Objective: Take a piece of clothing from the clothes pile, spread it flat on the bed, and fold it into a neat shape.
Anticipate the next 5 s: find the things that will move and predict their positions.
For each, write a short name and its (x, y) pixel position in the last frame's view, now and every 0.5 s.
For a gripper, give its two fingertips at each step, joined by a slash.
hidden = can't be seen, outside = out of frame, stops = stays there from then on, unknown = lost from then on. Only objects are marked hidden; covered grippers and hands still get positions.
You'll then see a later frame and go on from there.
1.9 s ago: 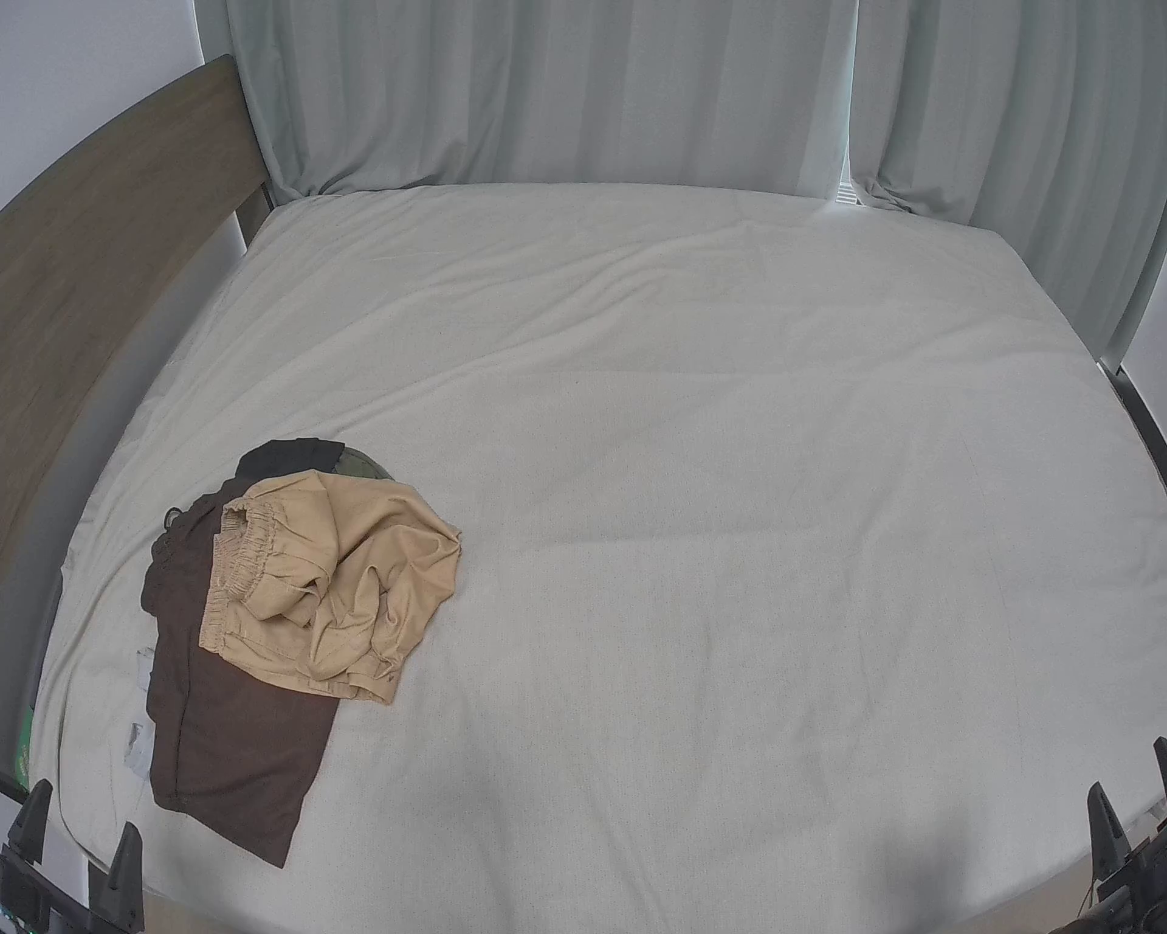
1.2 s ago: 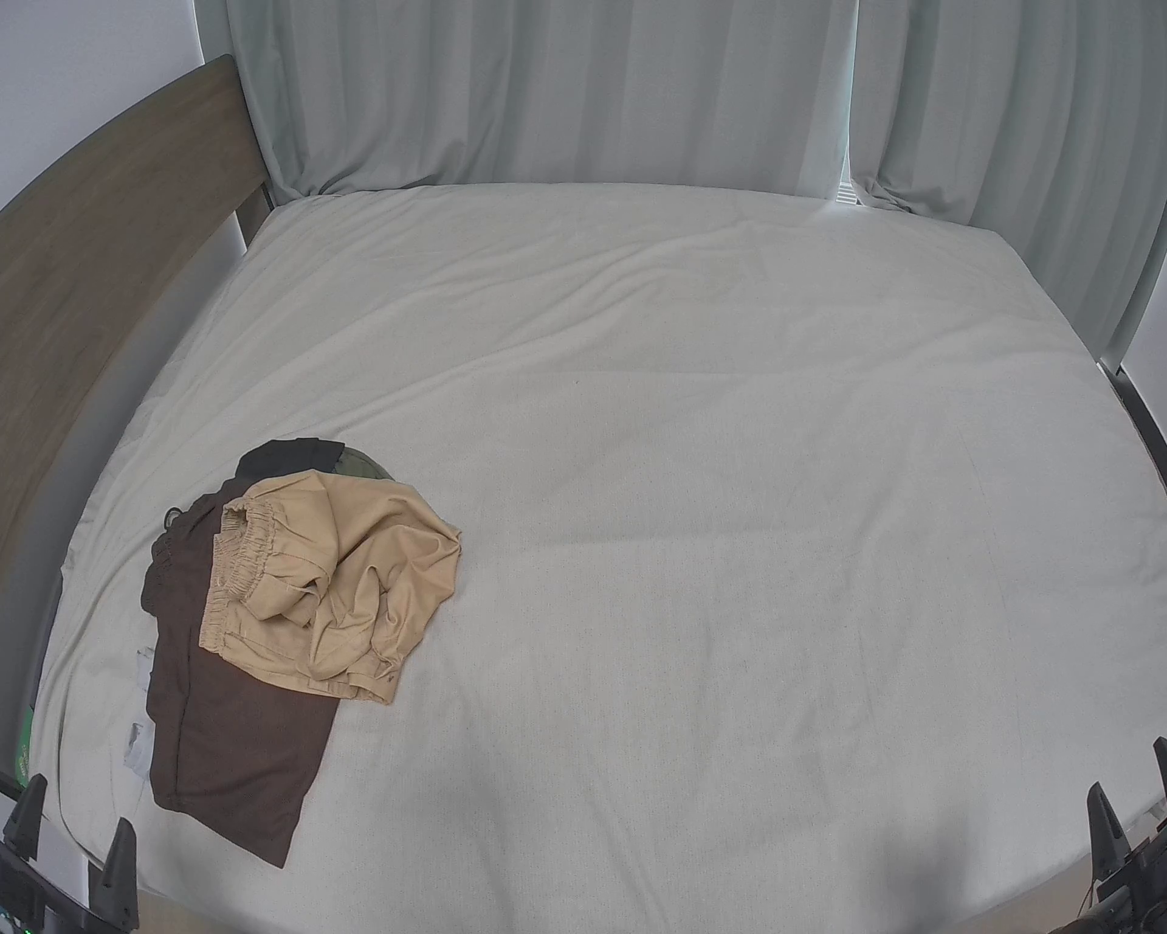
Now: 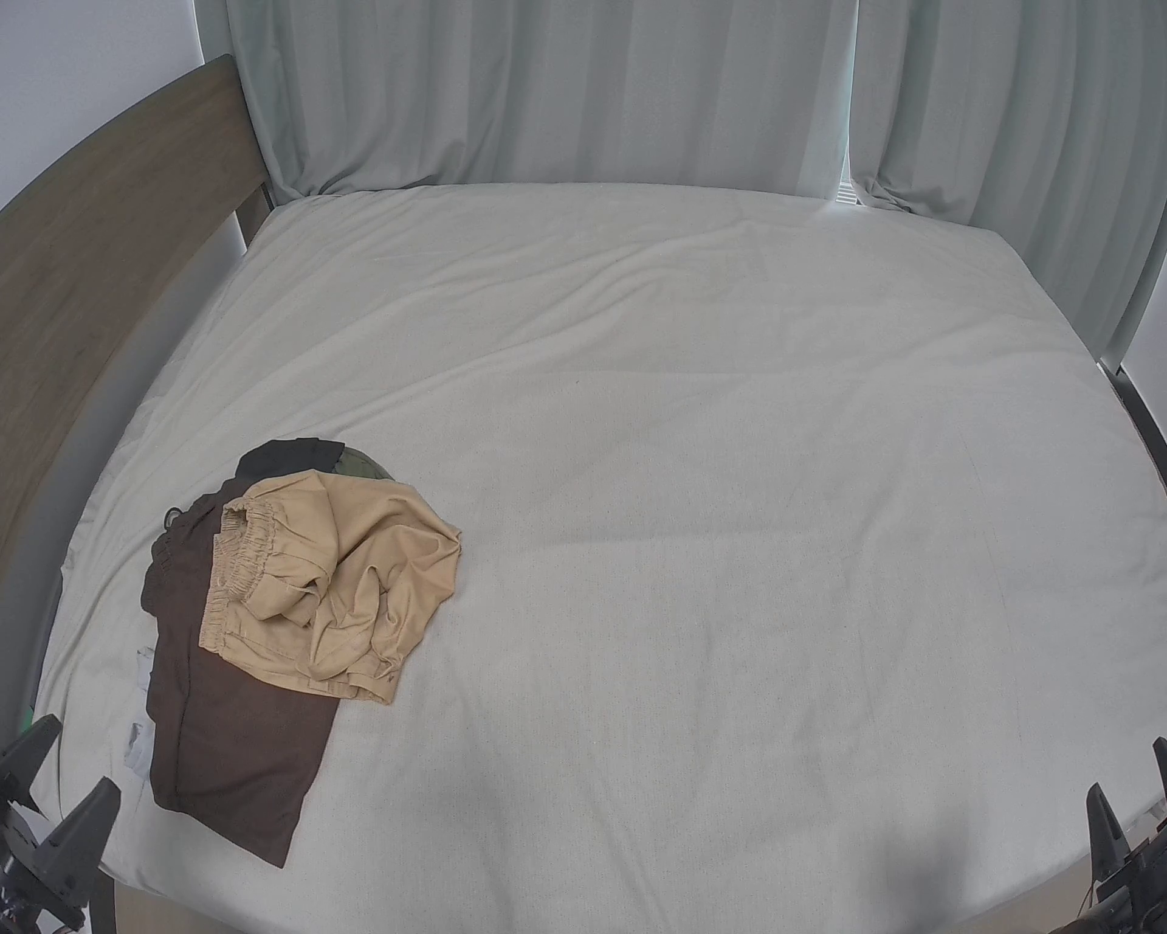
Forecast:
robot's left gripper: (57, 720)/(110, 782) (92, 665)/(137, 716) (138, 612)/(184, 637) (157, 567)/(195, 572) (166, 552)/(200, 558) (175, 550)/(208, 552) (190, 543)/(225, 547) (207, 546)/(243, 550) (237, 552)/(273, 558) (256, 554)/(293, 562) (276, 565)/(313, 576)

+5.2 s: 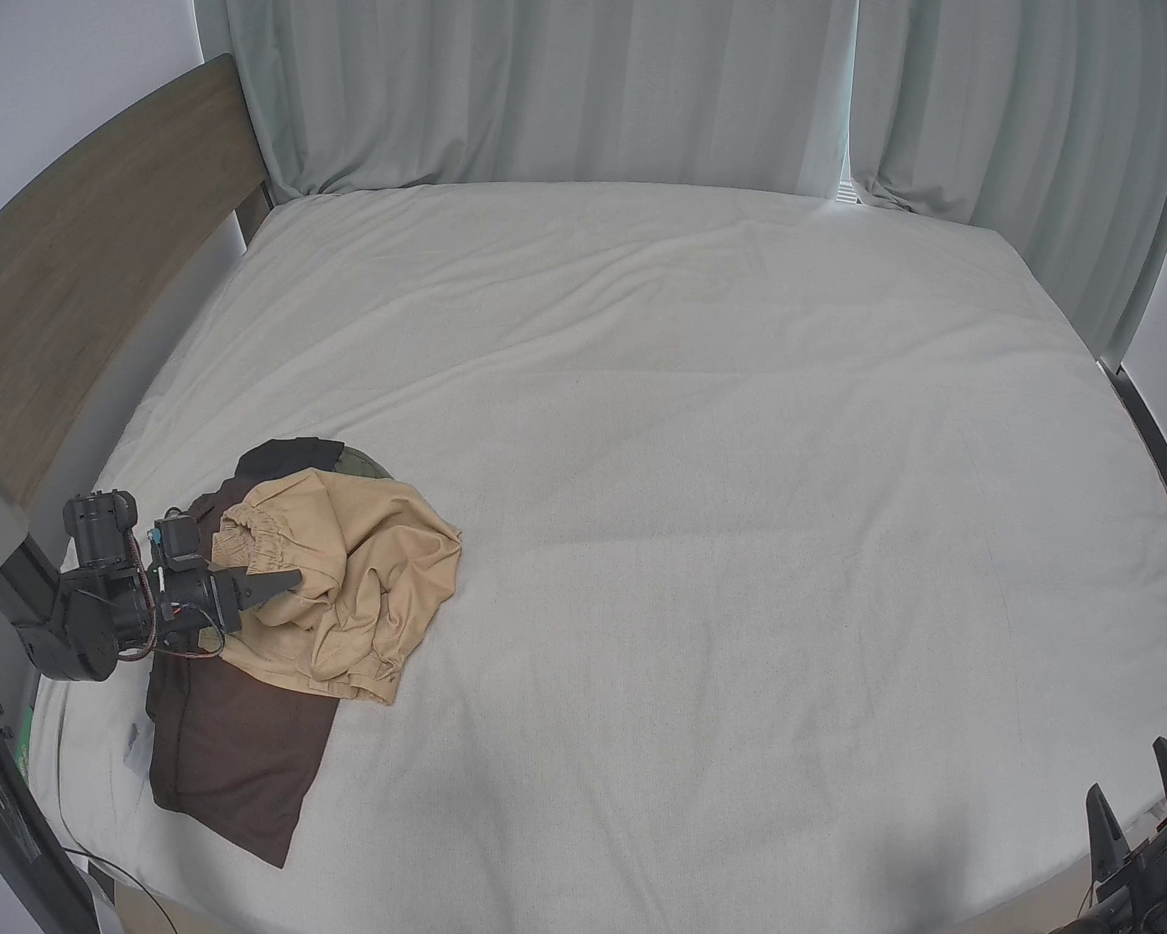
tan drawstring shorts: (328, 584) (331, 584) (333, 584) (337, 583) (341, 581) (346, 579) (359, 574) (393, 569) (456, 566) (518, 562) (650, 597)
robot's left gripper: (284, 573)/(299, 578) (288, 578)/(290, 578) (289, 583)/(291, 584) (288, 565)/(290, 565) (280, 549)/(281, 548) (281, 476)/(283, 473) (292, 436)/(294, 432) (308, 376)/(308, 370) (352, 333)/(351, 326) (501, 344)/(500, 336) (721, 424)/(723, 416)

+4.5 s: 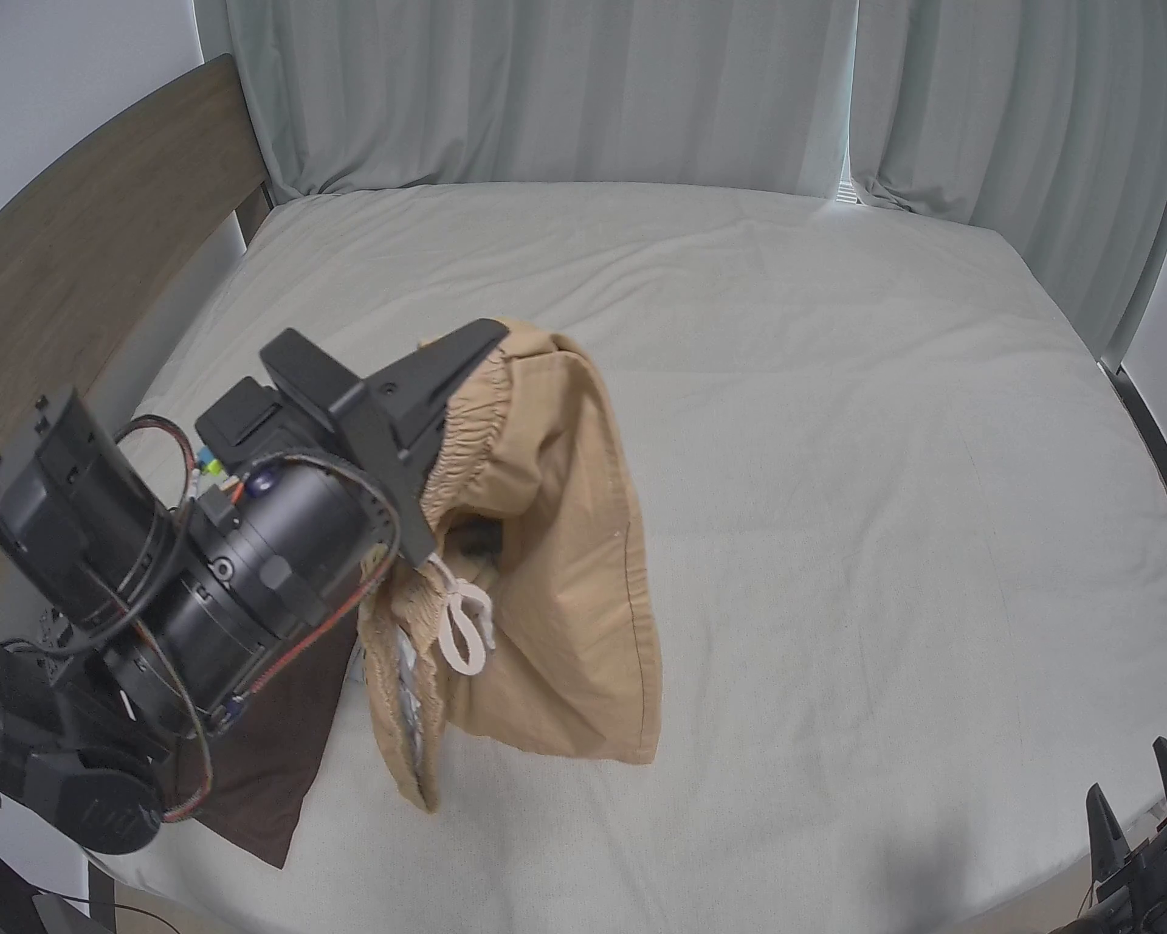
tan drawstring shorts: (518, 562) (650, 597) (781, 632) (799, 622) (684, 671) (646, 685) (629, 688) (614, 690) stops
robot's left gripper: (501, 344)/(500, 336) (721, 424)/(723, 416) (922, 407)/(925, 399) (852, 351)/(854, 342) (574, 523)/(576, 520) (510, 538)/(512, 536) (422, 543)/(425, 540) (376, 569)/(379, 567) (371, 581)/(374, 579) (374, 589)/(376, 587) (375, 592)/(377, 590)
robot's right gripper: (1096, 785)/(1157, 740) (1096, 785)/(1157, 740) (1095, 785)/(1157, 740) (1095, 785)/(1157, 740) (1095, 785)/(1157, 740) (1095, 785)/(1157, 740) (1096, 785)/(1157, 740) (1095, 785)/(1157, 740) (1093, 788)/(1156, 742) (1097, 784)/(1159, 737) outside

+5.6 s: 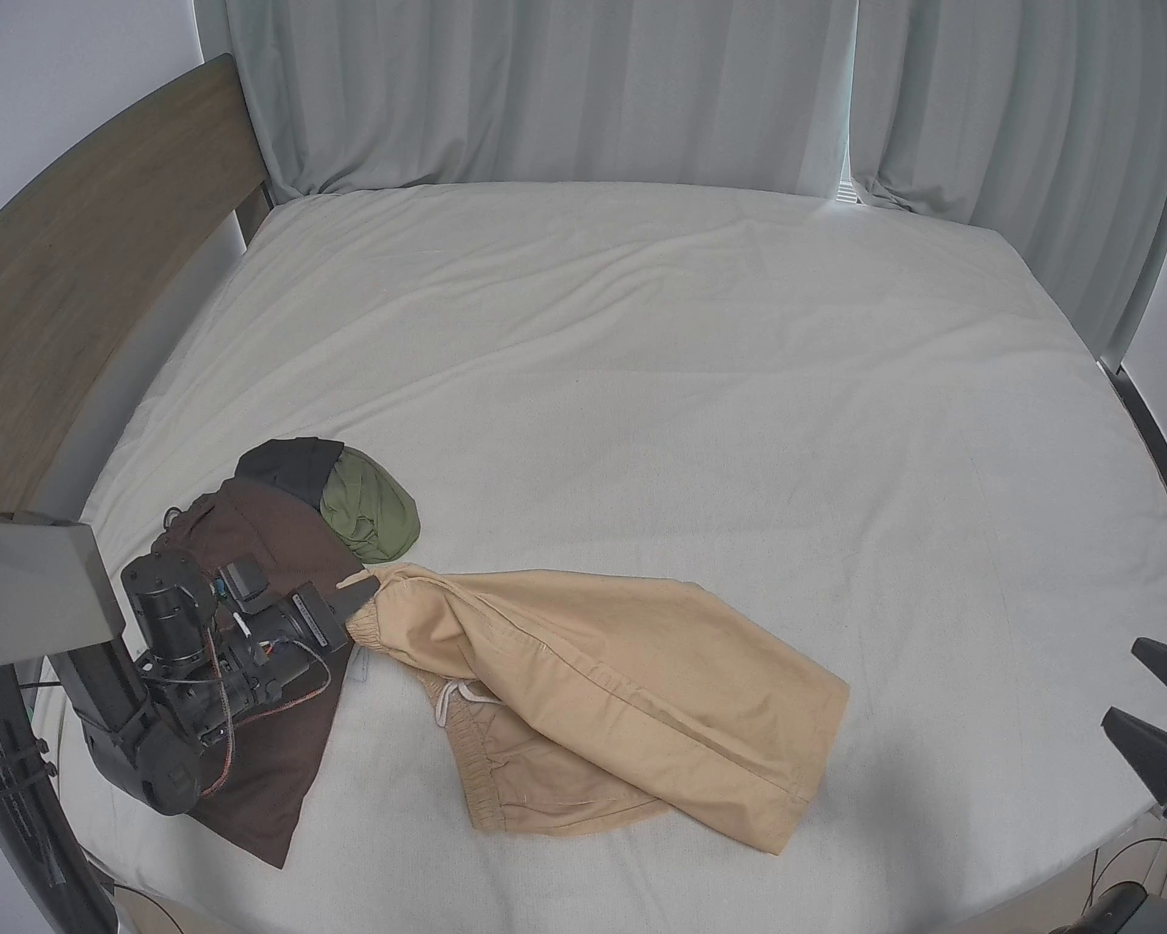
robot's right gripper: (1110, 709)/(1137, 641) (1061, 762)/(1066, 669) (986, 734)/(990, 654) (919, 746)/(934, 694) (871, 759)/(896, 719) (818, 770)/(852, 731) (791, 800)/(831, 774) (774, 809)/(816, 788) (762, 819)/(805, 798) (749, 798)/(791, 777) (773, 766)/(775, 765)

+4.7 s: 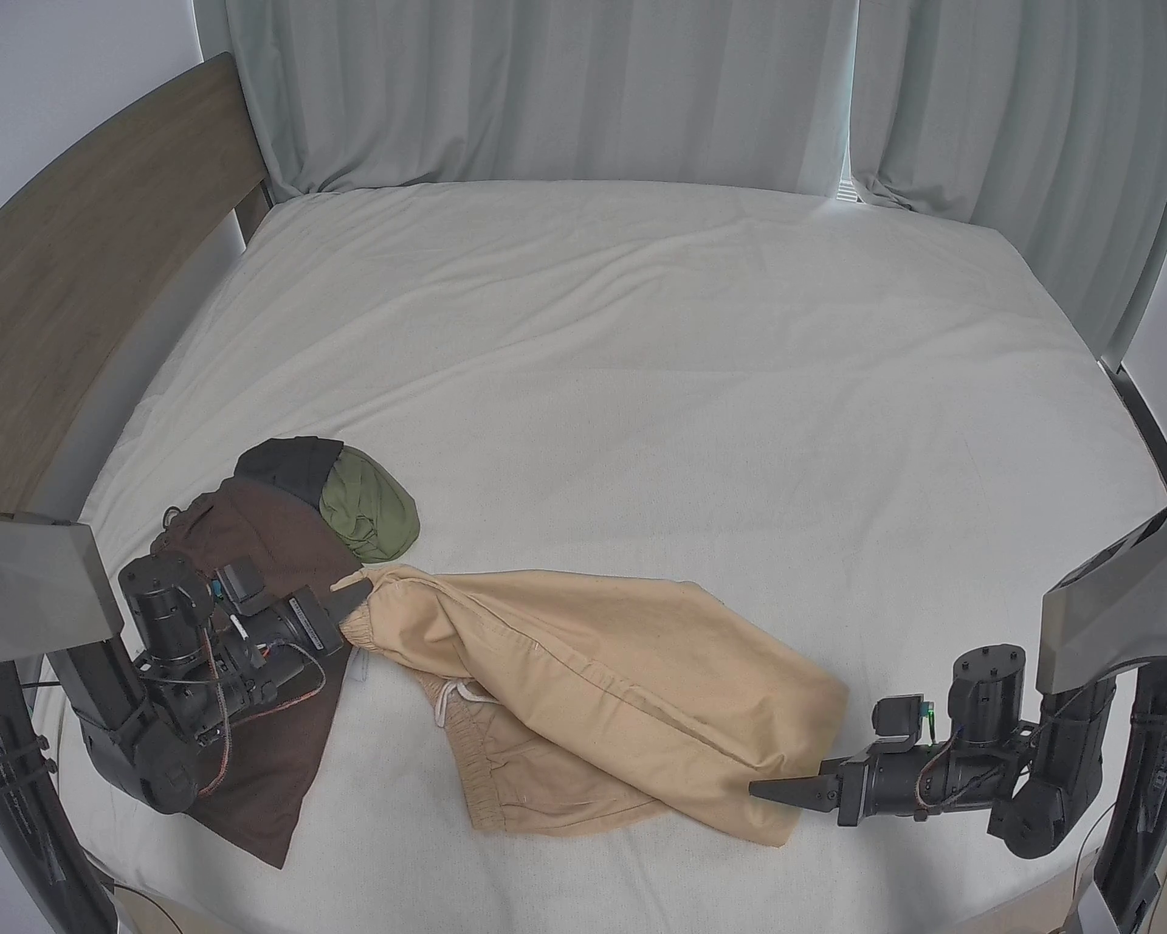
tan drawstring shorts: (607, 695) (599, 692) (600, 686) (597, 688) (594, 690) (593, 690) (592, 689) (589, 686) (581, 670) (569, 644) (561, 629)
robot's left gripper: (366, 588)/(368, 587) (356, 583)/(359, 582) (358, 587)/(361, 585) (361, 586)/(364, 584) (360, 583)/(362, 582) (359, 582)/(362, 581) (359, 582)/(362, 580) (358, 572)/(360, 571) (353, 535)/(355, 534) (342, 497)/(344, 495) (333, 477)/(335, 477)
robot's right gripper: (751, 785)/(784, 769) (787, 711)/(789, 711) (824, 606)/(826, 607) (799, 637)/(806, 641) (752, 664)/(785, 676) (746, 661)/(783, 673) (742, 651)/(771, 660) (760, 662)/(762, 663) (774, 624)/(775, 624) (789, 583)/(791, 584) (802, 556)/(803, 556)

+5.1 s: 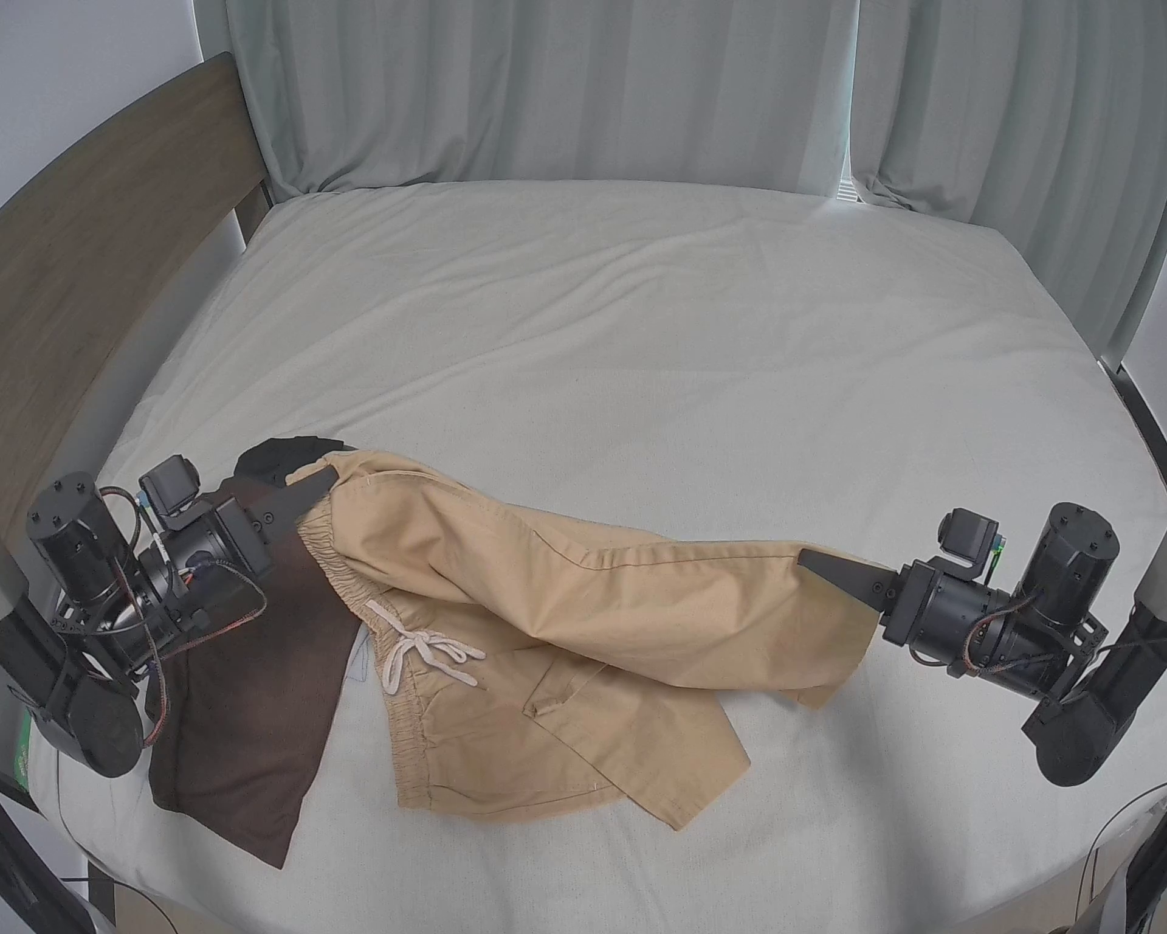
tan drawstring shorts: (560, 628) (551, 618) (552, 609) (554, 605) (555, 601) (556, 598) (556, 597) (556, 597) (555, 585) (553, 574) (549, 564)
robot's left gripper: (329, 477)/(331, 476) (299, 473)/(301, 472) (288, 469)/(289, 468) (283, 469)/(285, 468) (279, 469)/(281, 468) (278, 466)/(280, 465) (277, 465)/(279, 464) (277, 465)/(279, 464) (277, 467)/(278, 466) (277, 451)/(278, 450) (294, 437)/(296, 436)
robot's right gripper: (803, 553)/(804, 553) (809, 534)/(810, 534) (820, 512)/(821, 513) (836, 497)/(837, 497) (846, 487)/(848, 488) (855, 478)/(856, 478) (862, 471)/(863, 472) (863, 471)/(864, 471) (863, 449)/(864, 450) (856, 405)/(857, 405) (833, 386)/(834, 387)

